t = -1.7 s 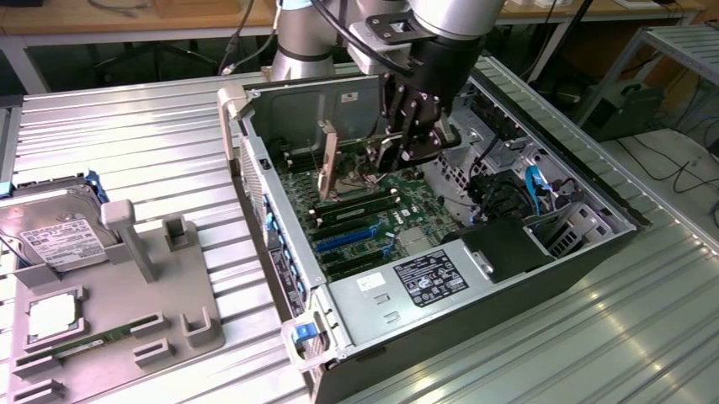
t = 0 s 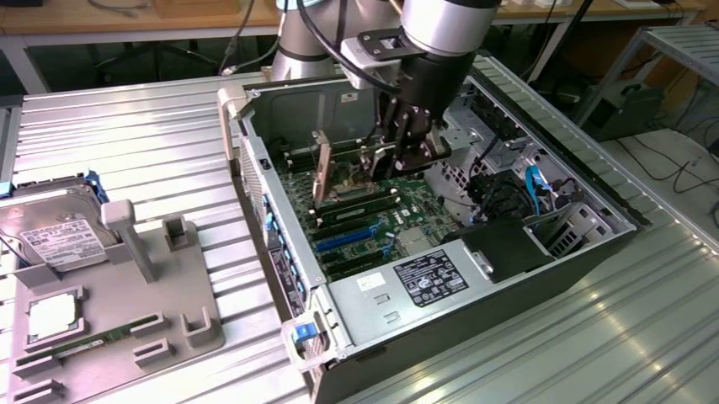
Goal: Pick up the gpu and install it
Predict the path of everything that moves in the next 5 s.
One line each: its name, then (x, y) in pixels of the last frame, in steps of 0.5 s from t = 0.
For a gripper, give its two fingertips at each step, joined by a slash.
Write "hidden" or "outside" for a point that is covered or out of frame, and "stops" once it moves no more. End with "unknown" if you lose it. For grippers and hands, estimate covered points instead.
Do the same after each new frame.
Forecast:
graphics card with metal bracket: (358, 176) (355, 182) (352, 187) (350, 193) (347, 199) (345, 202) (344, 205) (343, 208) (342, 211) (342, 214) (341, 217)
gripper: (387, 165)/(393, 176) (385, 171)/(391, 181) (381, 176)/(388, 187) (378, 182)/(384, 192) (371, 187)/(377, 198) (368, 192)/(374, 202) (367, 196)/(373, 206) (366, 197)/(372, 207) (366, 198)/(372, 209) (367, 203)/(373, 213) (364, 205)/(369, 216)

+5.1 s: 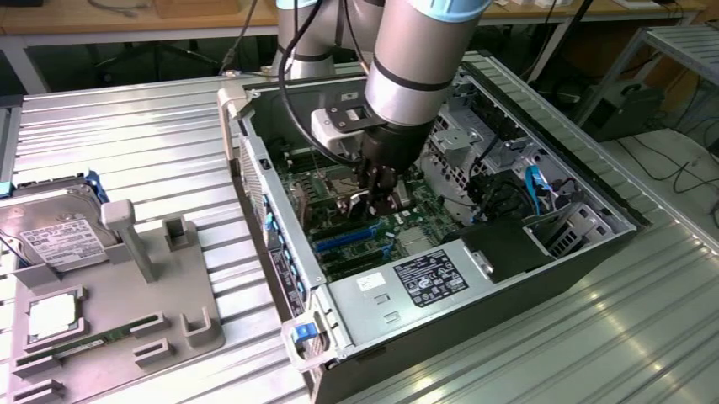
graphics card with metal bracket: (340, 218) (339, 221) (338, 224) (337, 227) (336, 228) stops
gripper: (363, 206)/(369, 217) (361, 210)/(367, 221) (358, 215)/(363, 225) (356, 217)/(361, 227) (355, 218)/(360, 229) stops

